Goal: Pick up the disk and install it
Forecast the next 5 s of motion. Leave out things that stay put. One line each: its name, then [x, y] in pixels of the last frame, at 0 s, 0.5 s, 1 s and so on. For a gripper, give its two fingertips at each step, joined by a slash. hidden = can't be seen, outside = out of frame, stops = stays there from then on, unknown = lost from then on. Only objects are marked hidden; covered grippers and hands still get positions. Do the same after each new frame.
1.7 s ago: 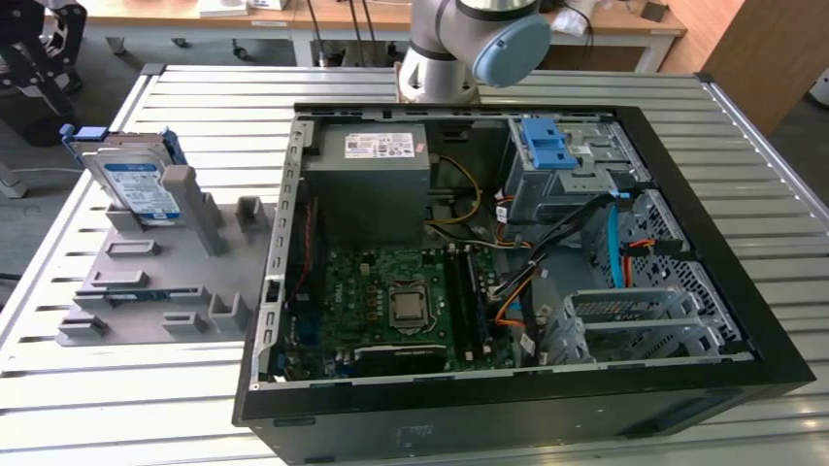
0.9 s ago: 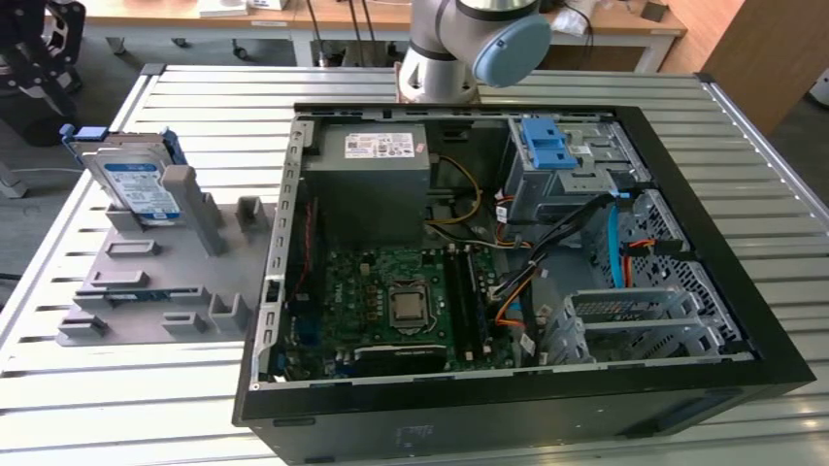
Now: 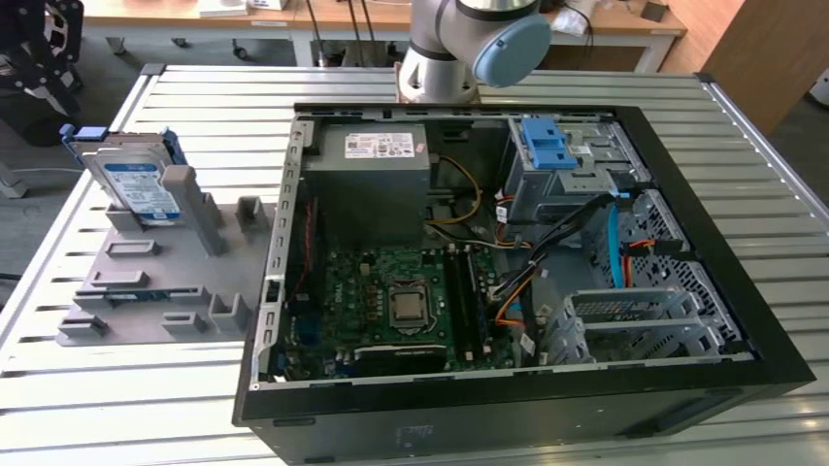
gripper: [69, 111]/[69, 111] [69, 111]/[69, 111] [69, 111]/[68, 111] [69, 112]/[68, 112] [69, 113]/[68, 114] [73, 110]/[65, 118] [82, 108]/[63, 127] [92, 106]/[63, 136] [94, 112]/[69, 142] [96, 116]/[71, 146] [101, 116]/[73, 149]

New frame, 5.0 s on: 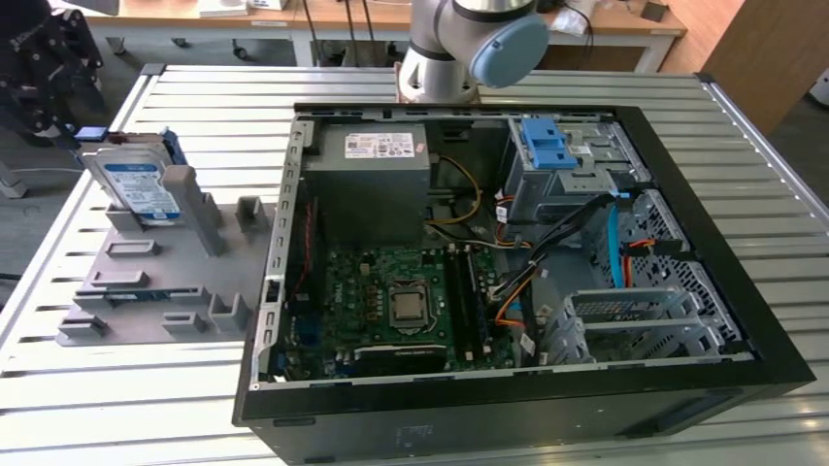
gripper: [101, 116]/[73, 149] [102, 121]/[76, 154] [104, 126]/[80, 160] [108, 133]/[84, 166] [107, 136]/[87, 165] [109, 137]/[89, 166] [110, 142]/[91, 170] [111, 143]/[91, 171] stops

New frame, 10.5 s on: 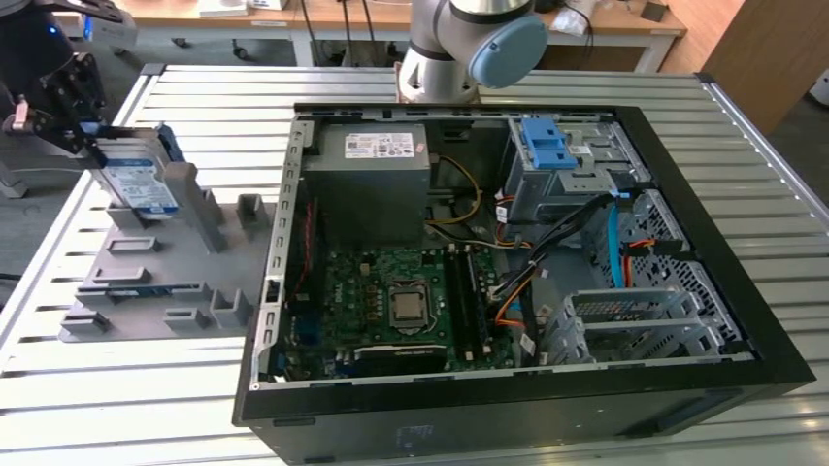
hard disk in blue caddy: [137, 171] [136, 170] [135, 167] [135, 166] [135, 166] [135, 166] [134, 164] [132, 161] [130, 157] [127, 153] [125, 148]
gripper: [105, 151]/[96, 167] [104, 150]/[95, 166] [102, 147]/[93, 163] [101, 145]/[92, 161] [101, 145]/[92, 161] [101, 145]/[91, 161] [100, 144]/[91, 160] [98, 141]/[89, 157] [94, 135]/[85, 151] [90, 129]/[80, 145] [86, 123]/[76, 139]

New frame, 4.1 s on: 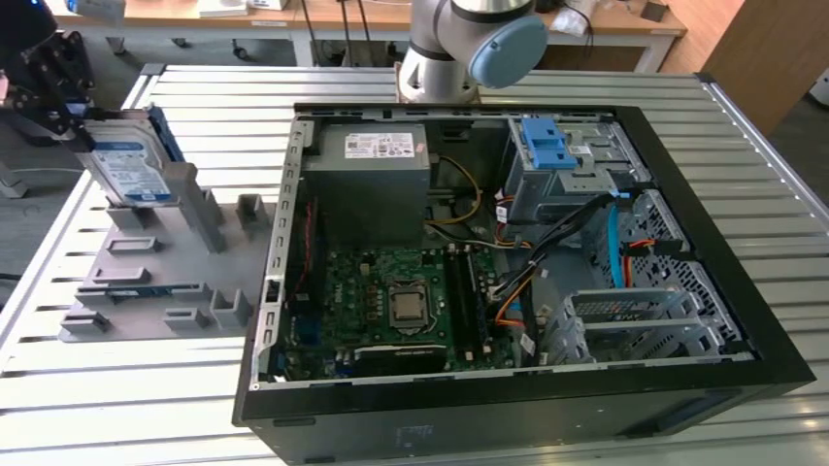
hard disk in blue caddy: [129, 157] [127, 152] [124, 147] [122, 143] [119, 138] [117, 135] [115, 132] [113, 129] [111, 127] [110, 124] [108, 121]
gripper: [94, 134]/[84, 150] [89, 128]/[79, 144] [85, 122]/[75, 138] [82, 117]/[71, 133] [79, 114]/[69, 130] [78, 111]/[67, 127] [75, 108]/[64, 124] [74, 105]/[62, 121] [72, 102]/[60, 118] [69, 98]/[57, 114] [67, 95]/[55, 111]

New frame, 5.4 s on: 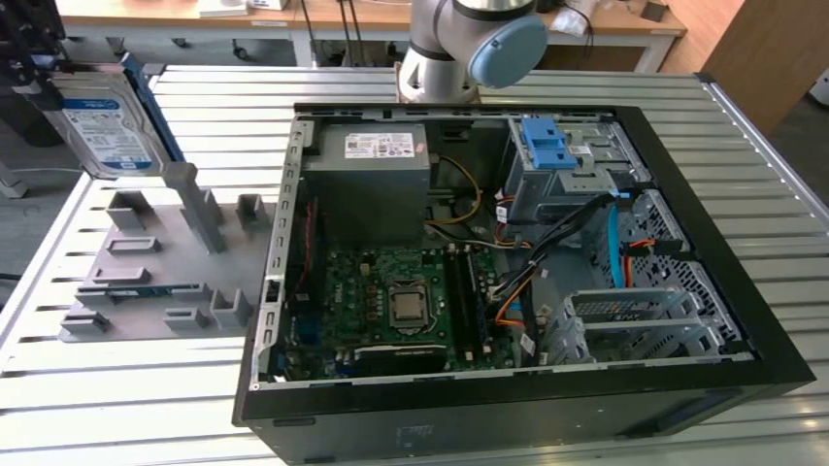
hard disk in blue caddy: [106, 119] [104, 115] [101, 111] [99, 106] [96, 101] [94, 96] [92, 92] [89, 87] [86, 82] [83, 77] [81, 72]
gripper: [65, 93]/[53, 109] [62, 89]/[50, 105] [59, 84]/[47, 100] [56, 79]/[43, 95] [52, 73]/[39, 89] [49, 69]/[36, 85] [45, 64]/[32, 80] [42, 59]/[28, 74] [38, 53]/[24, 69] [34, 48]/[20, 63] [30, 42]/[16, 57]

